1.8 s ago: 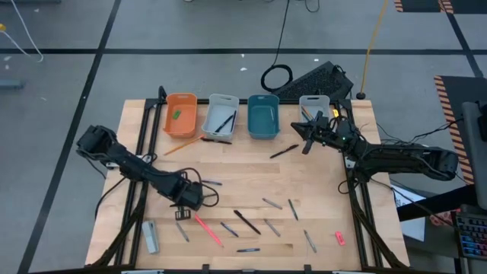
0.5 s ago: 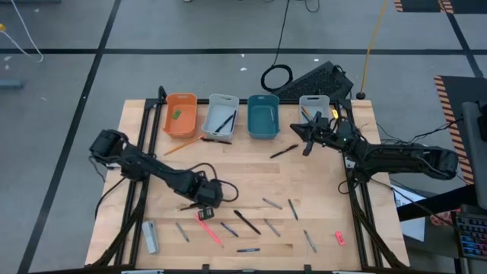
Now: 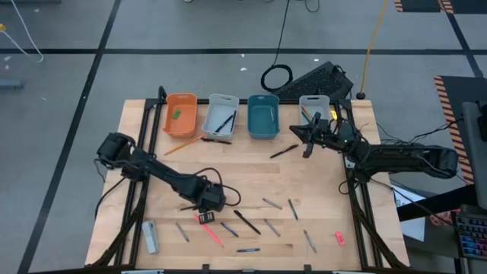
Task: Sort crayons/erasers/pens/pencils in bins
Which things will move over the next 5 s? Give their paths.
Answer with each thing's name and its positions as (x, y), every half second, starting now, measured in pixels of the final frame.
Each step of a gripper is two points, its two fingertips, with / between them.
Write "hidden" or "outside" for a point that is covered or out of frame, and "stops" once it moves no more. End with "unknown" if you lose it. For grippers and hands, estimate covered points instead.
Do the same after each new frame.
dark pencil: (200, 208) (200, 208) (200, 207) (200, 207) (200, 207) (200, 206) (200, 201) (202, 200) (206, 198) (209, 196) (210, 196)
robot's left gripper: (209, 200)/(210, 205) (207, 201)/(208, 202) (208, 197)/(209, 197) (201, 199)/(201, 199) (188, 209)/(188, 210) (174, 202)/(174, 207) (180, 204)/(180, 205) (185, 203)/(185, 203) (188, 201)/(188, 201) stops
robot's right gripper: (290, 126)/(290, 126) (290, 127)/(290, 127) (290, 127)/(290, 127) (289, 128)/(289, 128) (289, 129)/(289, 129) (289, 129)/(289, 129) (289, 129)/(289, 129) (287, 134)/(287, 134) (270, 157)/(270, 157) (252, 171)/(252, 171) (239, 185)/(239, 182)

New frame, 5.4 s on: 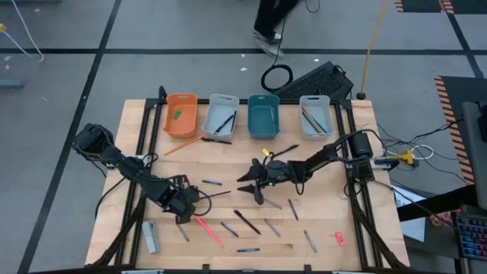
dark pencil: (211, 196) (211, 196) (211, 196) (211, 196) (211, 196) (211, 196) (208, 192) (215, 179) hidden hidden (311, 119)
robot's left gripper: (192, 199)/(192, 199) (192, 199)/(192, 199) (192, 199)/(192, 199) (193, 199)/(193, 199) (193, 199)/(193, 199) (193, 199)/(193, 200) (181, 184)/(182, 192) (194, 174)/(196, 179) (208, 161)/(209, 165) (211, 150)/(212, 154) (211, 144)/(212, 148)
robot's right gripper: (237, 189)/(237, 182) (231, 193)/(231, 185) (229, 196)/(228, 188) (228, 197)/(227, 189) (225, 196)/(224, 192) (224, 195)/(224, 193) (223, 192)/(222, 191) (241, 159)/(242, 157) (292, 129)/(293, 128) (318, 128)/(319, 128) (321, 123)/(322, 123)

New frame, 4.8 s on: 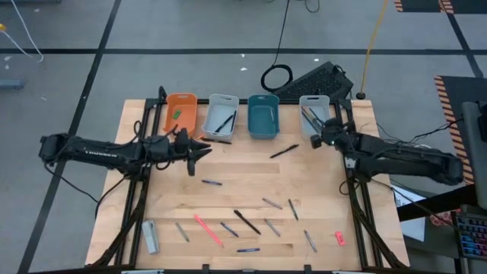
robot's left gripper: (211, 146)/(212, 150) (211, 144)/(212, 148) (211, 144)/(212, 148) (209, 153)/(210, 156) (206, 169)/(206, 169) (205, 178)/(206, 181) (204, 178)/(205, 182) (204, 184)/(204, 185) stops
robot's right gripper: (322, 126)/(324, 126) (320, 122)/(322, 121) (318, 123)/(322, 122) (317, 120)/(322, 117) (298, 126)/(298, 125) (291, 138)/(291, 138) (291, 140)/(291, 140) (291, 140)/(291, 140) (281, 152)/(281, 152) (264, 162)/(264, 162) (259, 164)/(259, 163)

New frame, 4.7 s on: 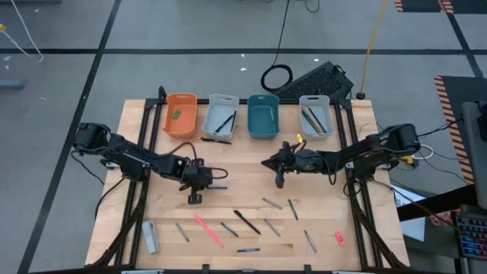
blue crayon: (217, 187) (217, 187) (217, 186) (217, 186) (217, 186) (217, 187) (216, 191) (216, 195) (220, 192) (224, 188) (234, 173)
robot's left gripper: (207, 186)/(207, 186) (206, 187)/(206, 187) (207, 188)/(207, 188) (207, 187)/(207, 187) (207, 186)/(207, 186) (207, 187)/(207, 188) (207, 187)/(207, 187) (207, 189)/(207, 189) (211, 202)/(211, 202) (219, 196)/(219, 196) (223, 178)/(223, 178)
robot's right gripper: (261, 163)/(261, 162) (259, 164)/(259, 163) (259, 164)/(259, 164) (257, 165)/(257, 164) (257, 166)/(257, 165) (246, 174)/(247, 169) (235, 180)/(236, 173) (232, 185)/(233, 177) (231, 192)/(231, 189) (236, 189)/(237, 188) (240, 180)/(240, 178)

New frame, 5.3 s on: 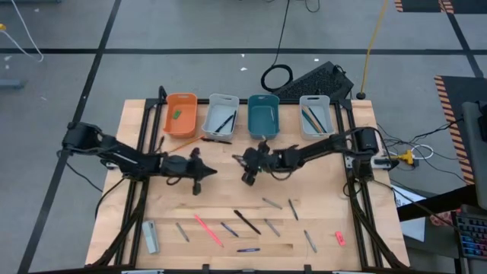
blue crayon: (240, 162) (249, 158) (251, 156) hidden hidden hidden hidden hidden (269, 119) stops
robot's left gripper: (217, 172)/(217, 172) (214, 171)/(214, 171) (214, 169)/(214, 169) (214, 168)/(214, 168) (214, 168)/(214, 168) (215, 160)/(215, 160) stops
robot's right gripper: (242, 165)/(245, 160) (252, 157)/(255, 154) (258, 159)/(259, 158) (258, 157)/(258, 156) (257, 137)/(257, 136) (266, 113)/(267, 112) (265, 118)/(266, 117) (263, 117)/(266, 115) (275, 132)/(275, 132) (290, 180)/(290, 180) (309, 207)/(309, 207)

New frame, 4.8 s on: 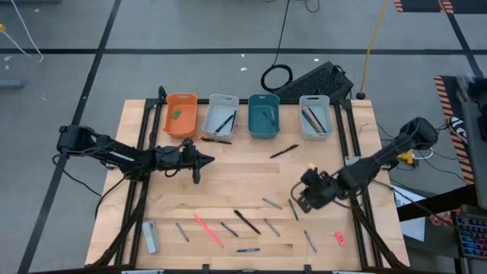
pink eraser: (339, 238) hidden hidden hidden hidden hidden hidden hidden hidden hidden (264, 177)
robot's left gripper: (215, 159)/(215, 159) (215, 159)/(215, 159) (215, 160)/(215, 160) (215, 160)/(215, 160) (214, 160)/(214, 161) (214, 161)/(214, 161) (214, 161)/(214, 162) (214, 161)/(214, 162) (214, 162)/(214, 163) (217, 169)/(218, 170) (222, 167)/(221, 173)
robot's right gripper: (301, 195)/(301, 195) (323, 224)/(323, 223) (334, 237)/(340, 234) (335, 235)/(341, 230) (340, 243)/(347, 237) (335, 240)/(343, 235) (332, 245)/(337, 242) (327, 241)/(330, 239) (313, 227)/(315, 225) (284, 199)/(286, 197) (258, 170)/(258, 167)

